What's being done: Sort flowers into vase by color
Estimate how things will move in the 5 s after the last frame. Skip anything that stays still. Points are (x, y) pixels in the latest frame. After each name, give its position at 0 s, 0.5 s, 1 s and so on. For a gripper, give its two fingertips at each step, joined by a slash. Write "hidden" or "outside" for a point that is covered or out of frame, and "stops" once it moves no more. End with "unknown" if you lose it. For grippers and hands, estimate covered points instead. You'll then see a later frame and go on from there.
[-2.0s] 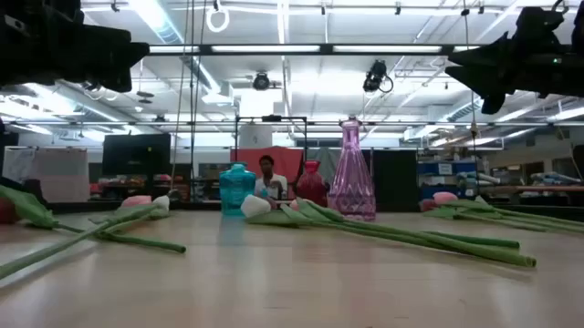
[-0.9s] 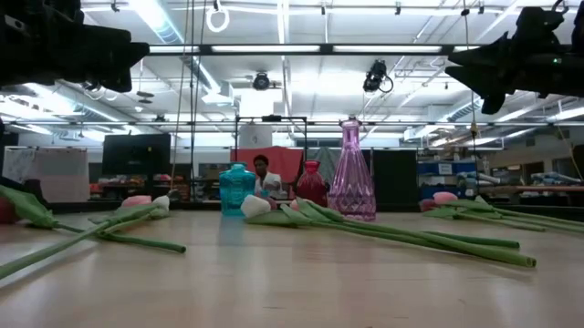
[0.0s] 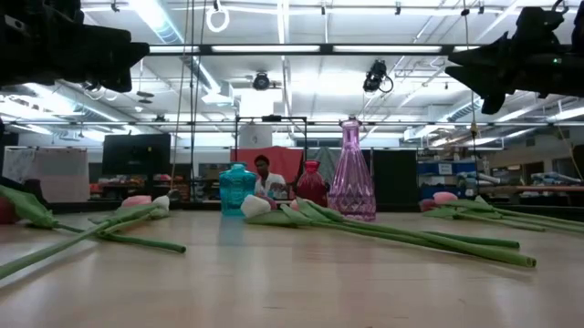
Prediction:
pink tulip: (506, 212) (506, 212) (506, 212) (506, 212) (506, 212) (506, 212) (506, 212) (504, 212) (498, 212) (491, 212) (489, 188)
robot's left gripper: (147, 49)/(128, 38) (147, 49)/(128, 38) (147, 49)/(128, 38) outside outside (151, 3)/outside (172, 40)/(168, 24) (171, 31)/(165, 15) (171, 36)/(165, 22) (171, 36)/(165, 22) (174, 44)/(168, 31)
robot's right gripper: (447, 60)/(445, 72) (447, 60)/(444, 72) (447, 60)/(444, 72) (447, 58)/(445, 70) (456, 35)/(451, 48) (444, 46)/(441, 60) (421, 109)/(428, 117) (476, 177)/(489, 176) (498, 204)/(511, 201) (492, 218)/(497, 217) (477, 188)/(478, 188)

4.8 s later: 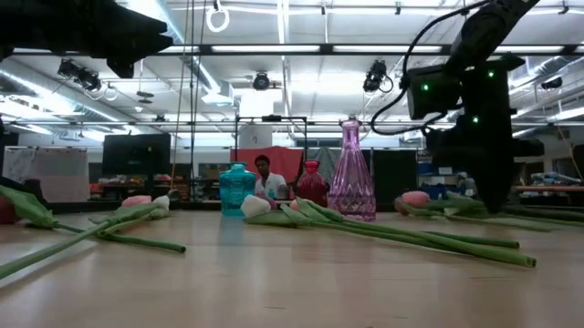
pink tulip: (497, 210) (476, 156) (425, 128) (374, 81) (344, 42) (338, 33) (337, 32) (337, 31) (338, 35) (339, 57) (340, 78)
robot's right gripper: (494, 211)/(496, 211) (449, 154)/(450, 154) (400, 122)/(401, 123) (363, 83)/(364, 83) (334, 23)/(334, 24) (333, 19)/(333, 19) (333, 23)/(334, 24) (332, 18)/(332, 18) (333, 18)/(333, 19) (332, 37)/(333, 37) (353, 74)/(358, 83)

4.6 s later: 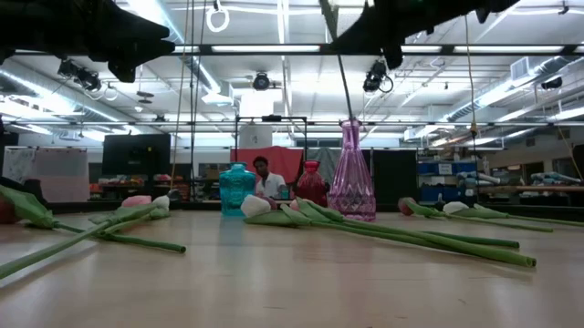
pink tulip: (339, 62) (340, 82) (341, 102) (341, 114) stops
white tulip: (513, 215) (513, 215) (513, 215) (513, 215) (513, 215) (501, 212) (461, 184) (403, 141) (344, 98) (323, 88) (313, 119)
dark red tulip: (471, 217) (471, 217) (471, 217) (471, 217) (471, 217) (448, 216) (435, 216) (432, 216) stops
robot's left gripper: (174, 46)/(168, 33) (175, 48)/(170, 35) (175, 48)/(170, 35) (175, 50)/(171, 38) (176, 55)/(172, 44) (176, 55)/(173, 44) (177, 53)/(173, 40) stops
robot's right gripper: (331, 48)/(332, 50) (370, 88)/(376, 99) (449, 177)/(460, 177) (490, 192)/(500, 190) (510, 216)/(518, 213) (508, 222)/(509, 221) (449, 190)/(450, 190) (333, 95)/(333, 96) (319, 76)/(320, 76) (322, 83)/(322, 83) (309, 112)/(311, 114)

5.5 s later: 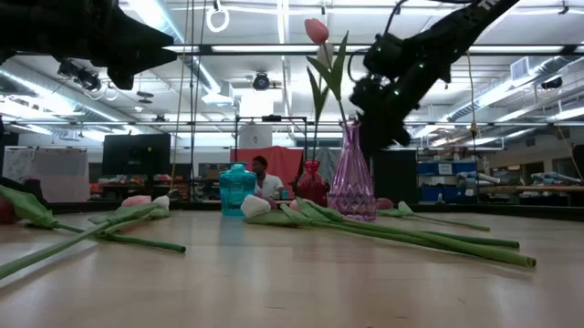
dark red tulip: (429, 217) (429, 217) (429, 217) (443, 217) (431, 164) (406, 97) (404, 70) (391, 34) (370, 7) (302, 11) (265, 30)
robot's left gripper: (176, 55)/(173, 42) (176, 56)/(173, 42) (176, 55)/(173, 41) (176, 56)/(173, 42) (176, 56)/(173, 42) (168, 39)/(152, 20) (179, 37)/(163, 16) (181, 24)/(162, 2) outside (222, 18)/outside (258, 29)/(256, 9)
robot's right gripper: (350, 154)/(359, 160) (407, 195)/(418, 196) (411, 212)/(421, 212) (416, 219)/(417, 219) (408, 162)/(408, 162) (391, 92)/(391, 93) (385, 62)/(385, 62) (377, 22)/(377, 23) outside outside outside

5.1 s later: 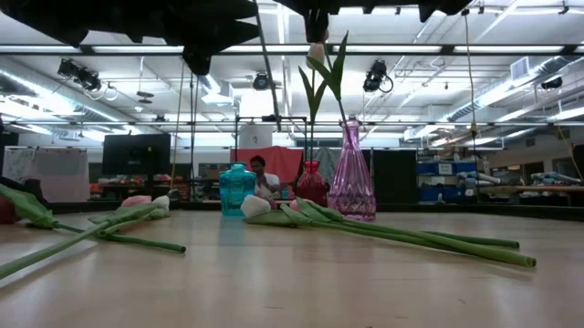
dark red tulip: (260, 34) (256, 50) (255, 57) (246, 62) (233, 65) (233, 71) (233, 75) (236, 91) (231, 108) (221, 121) (218, 127)
robot's left gripper: (259, 31)/(257, 11) (263, 37)/(262, 25) (261, 41)/(261, 40) (250, 34)/(250, 33) (240, 56)/(240, 55) (241, 68)/(242, 67) (240, 75)/(241, 75) (242, 92)/(242, 92) (241, 122)/(241, 122) (224, 124)/(234, 122) (202, 118)/(211, 114)
robot's right gripper: outside (245, 4)/(245, 4) (246, 11)/(248, 18) (278, 13)/(281, 30) (294, 49)/(298, 60) (327, 32)/(329, 45) (357, 17)/(357, 29) stops

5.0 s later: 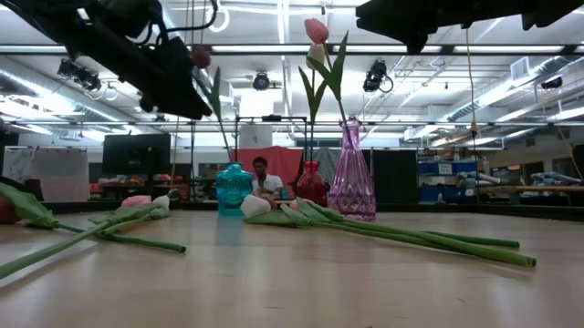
pink tulip: (80, 235) (80, 235) (80, 235) (83, 236) (86, 237) (89, 240) (94, 242) (108, 229) (128, 206) (132, 208) (131, 215)
dark red tulip: (82, 228) (82, 228) (82, 228) (95, 228) (109, 228) (123, 228) stops
white tulip: (137, 216) (137, 216) (137, 216) (146, 215) (154, 214) (161, 214) stops
robot's left gripper: (202, 118)/(211, 114) (184, 102)/(191, 91) (146, 119)/(153, 100) (68, 176)/(86, 150) (80, 218)/(108, 196) (105, 236)/(134, 210) (114, 238)/(135, 223) (118, 232)/(120, 231) (127, 202)/(127, 202) (108, 214)/(115, 204) (108, 222)/(115, 212)
robot's right gripper: (356, 14)/(357, 24) (348, 28)/(350, 38) (342, 4)/(343, 16) (344, 28)/(345, 37) (343, 35)/(344, 43) (343, 32)/(344, 41) stops

